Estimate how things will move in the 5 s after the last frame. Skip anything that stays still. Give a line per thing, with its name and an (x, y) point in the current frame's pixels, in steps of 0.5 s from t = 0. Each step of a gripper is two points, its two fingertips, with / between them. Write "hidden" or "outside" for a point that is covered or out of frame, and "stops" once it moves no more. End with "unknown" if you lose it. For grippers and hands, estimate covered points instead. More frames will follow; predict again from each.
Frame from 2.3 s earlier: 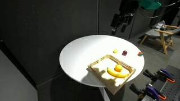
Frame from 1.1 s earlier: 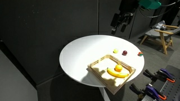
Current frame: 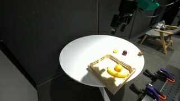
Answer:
gripper: (122, 32)/(114, 34) (122, 28)/(114, 31) (124, 27)/(115, 29) (125, 27)/(117, 30) (126, 32)/(118, 35) (127, 37)/(119, 40) (127, 38)/(120, 41) (127, 38)/(120, 41) (128, 38)/(120, 41) (129, 38)/(122, 40) (131, 38)/(124, 40)

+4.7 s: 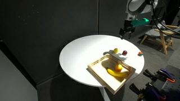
gripper: (130, 37)/(122, 39) (131, 39)/(124, 41) (130, 43)/(123, 45) (131, 45)/(124, 47) (131, 45)/(124, 47) (131, 45)/(124, 47) (131, 47)/(124, 49) (130, 48)/(124, 50) (130, 49)/(123, 51) (129, 49)/(122, 51) (129, 50)/(122, 52)

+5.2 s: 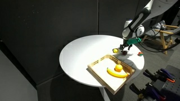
dark red plum: (125, 53) (125, 53) (125, 53) (125, 53) (125, 53) (125, 53) (125, 53) (125, 53) (125, 52) (126, 51) (126, 49)

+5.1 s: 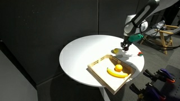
dark red plum: (126, 49) (126, 50) (125, 51) (123, 53) (122, 54) (122, 54) (122, 54) (120, 53) (119, 53) (117, 54) (115, 54)
gripper: (128, 49)/(124, 50) (128, 48)/(124, 50) (126, 50)/(123, 52) (123, 52)/(120, 55) (122, 53)/(119, 55) (122, 53)/(119, 55) (122, 53)/(119, 56) (121, 52)/(118, 55) (120, 52)/(117, 55) (118, 53)/(115, 56) (115, 53)/(113, 56)

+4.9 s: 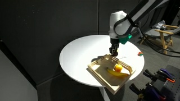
dark red plum: (115, 54) (114, 55) (112, 58) (112, 58) (111, 58) (111, 60) stops
gripper: (116, 53)/(113, 56) (115, 54)/(112, 57) (113, 56)/(110, 59) (112, 57)/(109, 60) (111, 57)/(109, 60) (112, 55)/(108, 60) (112, 55)/(108, 60) (114, 52)/(109, 56) (118, 49)/(112, 53) (124, 48)/(118, 52) (128, 48)/(122, 52)

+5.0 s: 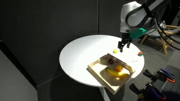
gripper: (128, 48)/(122, 52) (128, 48)/(122, 52) (126, 48)/(120, 53) (122, 49)/(117, 54) (121, 50)/(116, 54) (121, 50)/(116, 55) (118, 51)/(113, 55) (116, 53)/(112, 57) (113, 53)/(111, 58) (112, 54)/(110, 59) (112, 55)/(109, 60)

